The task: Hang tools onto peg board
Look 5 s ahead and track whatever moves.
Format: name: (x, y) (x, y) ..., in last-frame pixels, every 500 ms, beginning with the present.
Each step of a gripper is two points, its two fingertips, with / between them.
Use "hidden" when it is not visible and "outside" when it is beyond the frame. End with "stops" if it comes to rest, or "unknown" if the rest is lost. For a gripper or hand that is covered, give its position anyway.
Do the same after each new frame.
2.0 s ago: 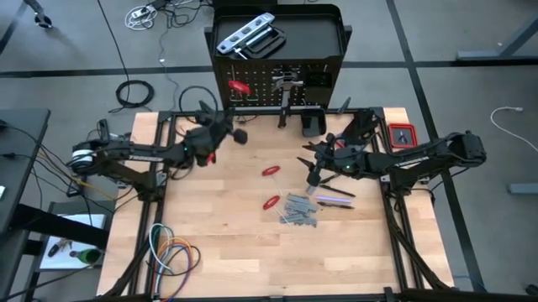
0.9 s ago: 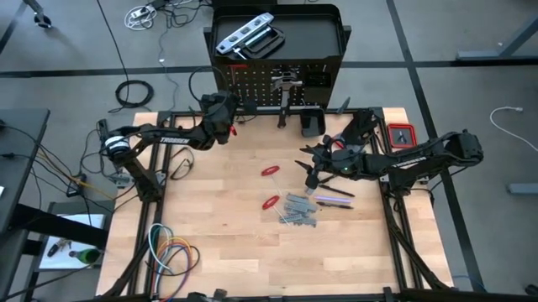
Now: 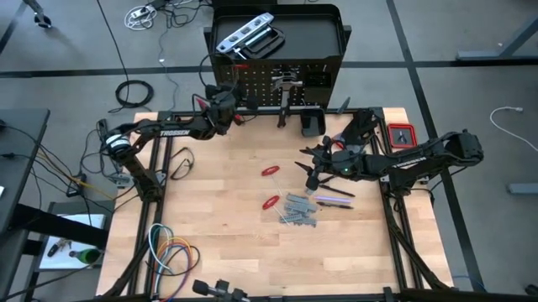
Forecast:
red T-handle hex key: (272, 175) (272, 175) (272, 175) (272, 175) (272, 175) (268, 169) (266, 167) (267, 165) (268, 161) (276, 156) (284, 154)
robot's left gripper: (239, 82)/(240, 82) (237, 84)/(244, 86) (244, 104)/(251, 109) (266, 161)/(270, 167) (264, 169)/(267, 175) (257, 152)/(261, 159) (261, 166)/(262, 173) (260, 168)/(261, 172) (263, 163)/(263, 163) (270, 155)/(270, 155) (279, 152)/(279, 152)

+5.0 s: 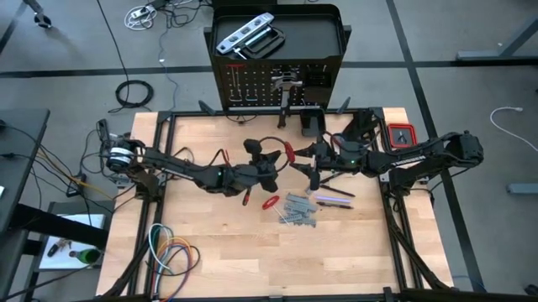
red T-handle hex key: (285, 154) (287, 154) (289, 153) (290, 152) (290, 150) (276, 129) (261, 97) (249, 83) (238, 74) (235, 72) (234, 72)
robot's left gripper: (279, 152)/(279, 152) (284, 155)/(284, 155) (279, 151)/(281, 154) (273, 150)/(276, 157) (275, 151)/(275, 151) (267, 138)/(267, 138) (261, 107)/(261, 107) (255, 83)/(255, 83) (257, 80)/(257, 80) (260, 84)/(263, 85) (256, 115)/(262, 121)
robot's right gripper: (290, 163)/(292, 152) (288, 156)/(289, 150) (289, 155)/(289, 151) (289, 153)/(290, 149) (289, 154)/(290, 148) (298, 150)/(304, 135) (296, 153)/(301, 141) (293, 154)/(298, 141) stops

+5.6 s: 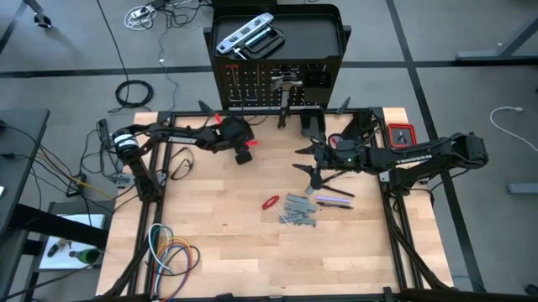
black-framed safety glasses: (241, 117) hidden hidden (244, 122) (258, 138) (269, 151) (273, 156) (277, 162) (276, 173) (276, 180) (275, 182)
robot's left gripper: (244, 135)/(247, 142) (244, 122)/(248, 129) (241, 121)/(245, 127) (243, 135)/(243, 137) (255, 146)/(255, 147) (270, 169)/(270, 171) (272, 172)/(272, 174) (275, 173)/(274, 175) (275, 179)/(275, 181) (267, 189)/(266, 190) (265, 193)/(264, 194)
robot's right gripper: (293, 165)/(295, 152) (293, 166)/(295, 153) (293, 165)/(295, 152) (293, 164)/(295, 151) (293, 163)/(295, 150) (283, 169)/(285, 156) (282, 162)/(284, 149) (281, 157)/(284, 144) (276, 161)/(278, 148) (287, 184)/(285, 171) (282, 178)/(280, 166)

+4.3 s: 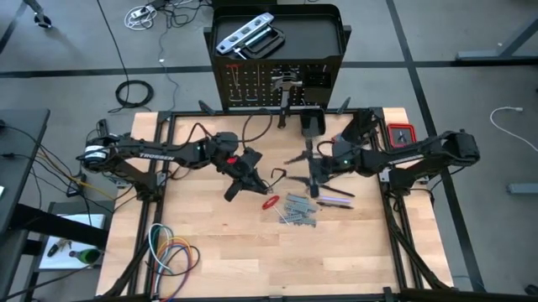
black-framed safety glasses: (276, 180) (275, 180) (274, 184) (278, 184) (284, 179) (282, 172) (281, 165) (280, 160) stops
robot's left gripper: (267, 190)/(266, 191) (266, 191)/(265, 192) (264, 193)/(263, 194) (268, 184)/(267, 187) (266, 151)/(267, 161) (259, 160)/(262, 170) (264, 160)/(269, 174) (277, 154)/(286, 171) (276, 154)/(283, 165) stops
robot's right gripper: (285, 177)/(284, 164) (285, 179)/(284, 167) (279, 187)/(275, 177) (275, 183)/(275, 181) (277, 175)/(277, 174) (279, 163)/(279, 162) (276, 156)/(276, 154) (275, 152)/(275, 150) (277, 150)/(277, 148) (276, 153)/(277, 149) (280, 156)/(281, 151)

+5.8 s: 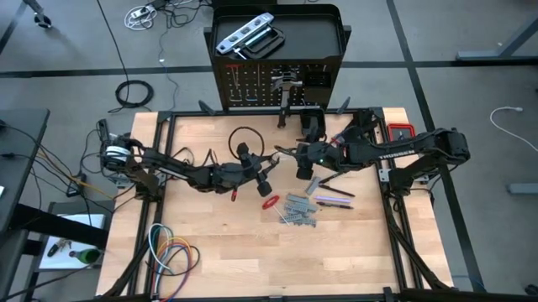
black-framed safety glasses: (276, 156) (258, 144) (239, 132) (222, 112) (223, 103) (226, 100) (231, 101) (235, 102) (235, 107) stops
robot's left gripper: (273, 156)/(277, 163) (269, 153)/(273, 159) (243, 139)/(249, 143) (216, 116)/(223, 118) (218, 107)/(224, 109) (220, 106)/(227, 107) (227, 103)/(233, 105) (227, 105)/(237, 108) (221, 112)/(234, 118) (214, 151)/(224, 159) (191, 159)/(203, 166)
robot's right gripper: (292, 155)/(296, 142) (292, 157)/(296, 144) (297, 174)/(302, 159) (298, 166)/(305, 153) (297, 166)/(303, 153) (297, 166)/(302, 153) (297, 167)/(303, 154) (297, 167)/(303, 154) (298, 167)/(303, 154) (297, 169)/(303, 156) (296, 172)/(300, 158)

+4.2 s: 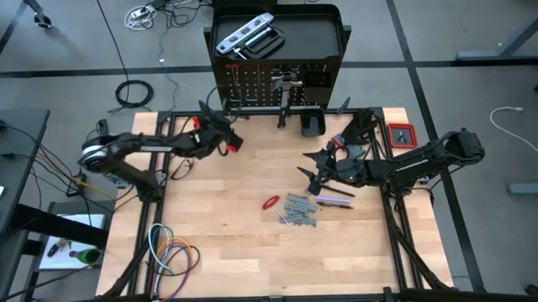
black-framed safety glasses: (182, 164) (182, 164) (182, 164) (190, 163) (207, 158) (239, 145) (253, 132) (263, 138) (275, 163) (278, 164) (283, 152)
robot's left gripper: (222, 121)/(233, 129) (201, 165)/(211, 173) (186, 157)/(197, 163) (193, 160)/(202, 164) (210, 170)/(211, 170) (248, 157)/(248, 157) (259, 141)/(259, 142) (267, 150)/(267, 152) (271, 177)/(269, 178) (272, 178)/(271, 180) (278, 166)/(276, 170)
robot's right gripper: (298, 168)/(303, 155) (296, 172)/(301, 159) (296, 172)/(300, 158) (295, 172)/(300, 158) (295, 172)/(300, 158) (296, 170)/(300, 156) (287, 140)/(293, 126) (278, 145)/(281, 131) (279, 159)/(278, 145) (279, 158)/(278, 149) (279, 148)/(279, 145)

